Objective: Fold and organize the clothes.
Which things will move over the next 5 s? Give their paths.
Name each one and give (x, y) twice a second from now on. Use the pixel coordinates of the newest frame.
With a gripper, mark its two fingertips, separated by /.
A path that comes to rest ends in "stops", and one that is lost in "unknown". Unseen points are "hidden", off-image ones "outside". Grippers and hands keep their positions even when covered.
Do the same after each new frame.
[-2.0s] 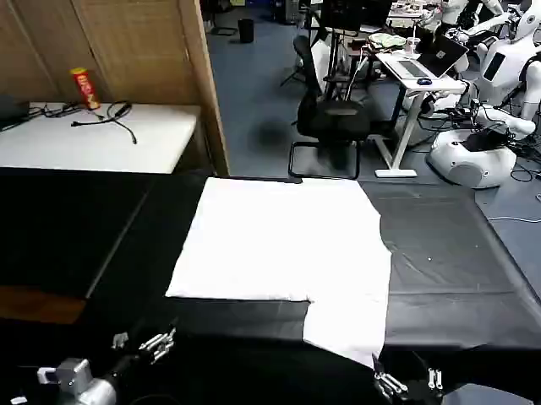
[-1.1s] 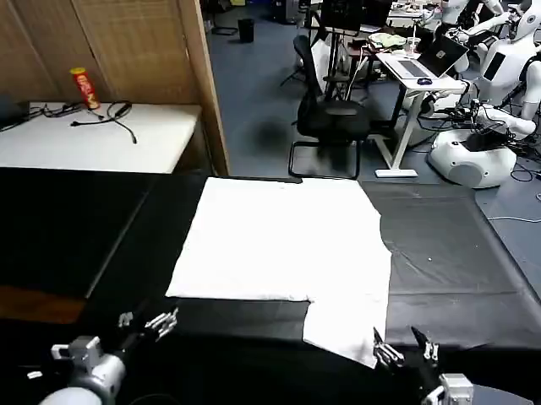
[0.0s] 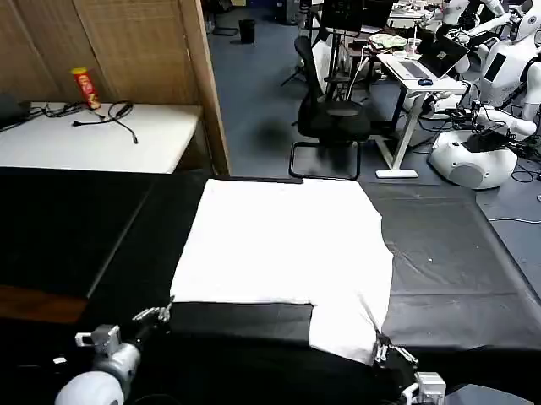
white T-shirt: (293, 252) (294, 270) (293, 254) (292, 243) (292, 238) (292, 237) (292, 237) (292, 237) (289, 242) (287, 256) (286, 272)
robot's left gripper: (177, 297)/(177, 297) (165, 315)/(165, 315) (166, 283)/(166, 283) (173, 259)/(173, 259) (175, 258)/(175, 258) (162, 260)/(189, 259) (167, 275)/(194, 274) (180, 278)/(183, 278) (180, 278)/(180, 278) (165, 290)/(165, 290) (143, 318)/(174, 324)
robot's right gripper: (383, 333)/(383, 333) (398, 348)/(398, 348) (388, 286)/(388, 286) (384, 250)/(384, 250) (376, 240)/(376, 240) (364, 252)/(391, 247) (377, 287)/(402, 281) (384, 287)/(390, 285) (397, 287)/(397, 287) (402, 307)/(402, 307) (384, 336)/(416, 329)

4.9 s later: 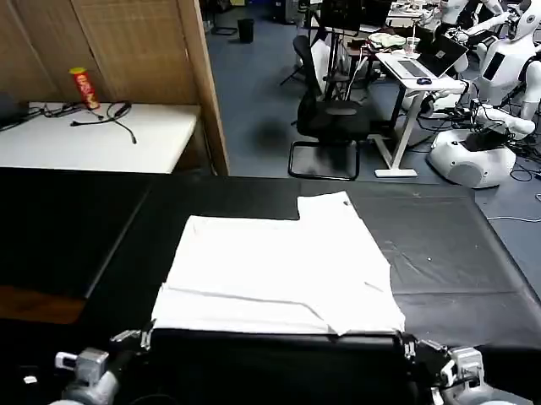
white T-shirt: (286, 272) (285, 274) (285, 274) (285, 274) (285, 274) (285, 274) (284, 274) (279, 277) (277, 288) (279, 295) (278, 296)
robot's left gripper: (145, 317)/(176, 322) (137, 312)/(170, 317) (153, 237)/(181, 238) (180, 216)/(204, 216) (181, 216)/(204, 216) (196, 219)/(198, 219) (196, 216)/(196, 216) (183, 215)/(183, 215) (175, 238)/(175, 238) (172, 273)/(173, 273) (156, 284)/(184, 292)
robot's right gripper: (384, 334)/(416, 327) (379, 312)/(412, 305) (374, 225)/(402, 221) (346, 208)/(370, 206) (346, 214)/(369, 212) (353, 217)/(354, 217) (353, 208)/(353, 208) (368, 207)/(368, 207) (378, 248)/(378, 248) (375, 278)/(375, 278) (375, 278)/(404, 271)

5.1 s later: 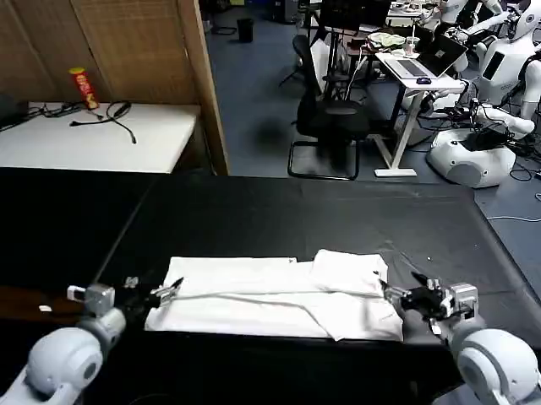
white T-shirt: (278, 296) (278, 296) (278, 296) (274, 289) (272, 282) (273, 281) (273, 279) (251, 277) (216, 275) (218, 274) (236, 275)
robot's left gripper: (158, 276)/(186, 283) (165, 260)/(190, 260) (170, 261)/(188, 260) (182, 254)/(182, 254) (166, 236)/(192, 238) (152, 241)/(178, 242) (159, 270)/(181, 269) (173, 272)/(173, 272) (130, 260)/(130, 260) (137, 250)/(137, 250) (247, 259)/(247, 259)
robot's right gripper: (382, 271)/(412, 266) (379, 255)/(405, 255) (376, 258)/(379, 258) (375, 252)/(376, 252) (355, 238)/(380, 235) (367, 239)/(394, 235) (367, 242)/(395, 237) (364, 242)/(393, 237) (365, 243)/(394, 238) (366, 250)/(395, 245) (381, 259)/(411, 255)

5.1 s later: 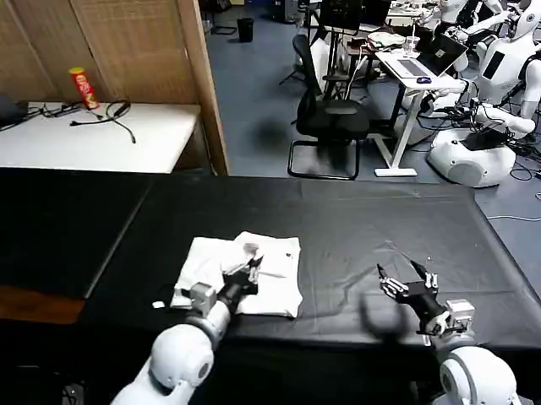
white T-shirt: (240, 276) (243, 276) (243, 276) (243, 276) (243, 276) (243, 276) (243, 276) (233, 275) (166, 259) (128, 250) (183, 263)
robot's left gripper: (259, 258)/(259, 258) (281, 258)/(281, 258) (281, 257)/(308, 263) (213, 234)/(242, 240) (190, 248)/(219, 253) (194, 256)/(221, 257) (188, 263)/(210, 258) (203, 262)/(203, 262) (153, 246)/(153, 246) (105, 213)/(105, 213) (222, 242)/(225, 243)
robot's right gripper: (381, 260)/(411, 256) (375, 260)/(405, 256) (358, 262)/(387, 256) (299, 265)/(324, 254) (281, 247)/(305, 236) (303, 243)/(328, 235) (316, 242)/(343, 234) (321, 240)/(349, 233) (335, 241)/(363, 234) (330, 244)/(358, 237) (326, 258)/(354, 252)

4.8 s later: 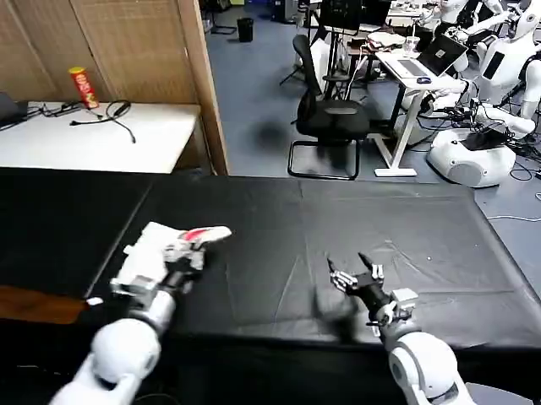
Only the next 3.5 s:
white T-shirt: (163, 258) (212, 269) (212, 269) (238, 267) (253, 266) stops
robot's left gripper: (185, 236)/(185, 236) (241, 245)/(268, 254) (218, 240)/(247, 250) (200, 243)/(229, 251) (193, 249)/(222, 256) (184, 257)/(214, 262) (170, 292)/(203, 297) (156, 320)/(191, 324)
robot's right gripper: (333, 251)/(360, 245) (311, 266)/(337, 261) (268, 266)/(293, 261) (266, 262)/(266, 262) (299, 260)/(323, 253) (331, 254)/(359, 244) (375, 298)/(410, 292) (380, 346)/(418, 345)

